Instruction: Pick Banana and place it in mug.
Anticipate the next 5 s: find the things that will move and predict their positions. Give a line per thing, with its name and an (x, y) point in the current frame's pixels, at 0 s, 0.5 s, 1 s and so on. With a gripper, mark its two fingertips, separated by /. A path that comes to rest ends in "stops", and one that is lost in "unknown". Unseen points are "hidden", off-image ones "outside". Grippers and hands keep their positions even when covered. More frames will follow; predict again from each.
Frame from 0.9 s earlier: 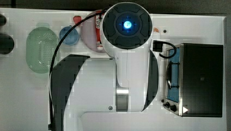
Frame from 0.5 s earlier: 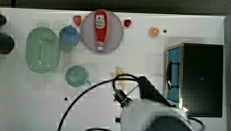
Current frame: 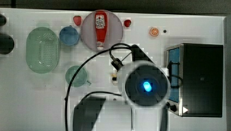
peeled toy banana: (119, 77) hidden hidden hidden hidden hidden (88, 62) (69, 83) (66, 83) hidden hidden
gripper: (137, 86)/(121, 69) (129, 84)/(115, 75) (129, 83)/(115, 77) (128, 83)/(115, 78) (121, 78)/(115, 76) (124, 79)/(117, 76) (113, 69)/(102, 65) (63, 87)/(54, 83) (70, 86)/(64, 82) (77, 87)/(65, 77) (83, 87)/(70, 75)

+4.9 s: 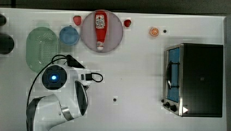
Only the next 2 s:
gripper: (83, 85)/(70, 73) (87, 84)/(73, 69) (133, 87)/(119, 64) (149, 95)/(136, 72) (137, 91)/(122, 70)

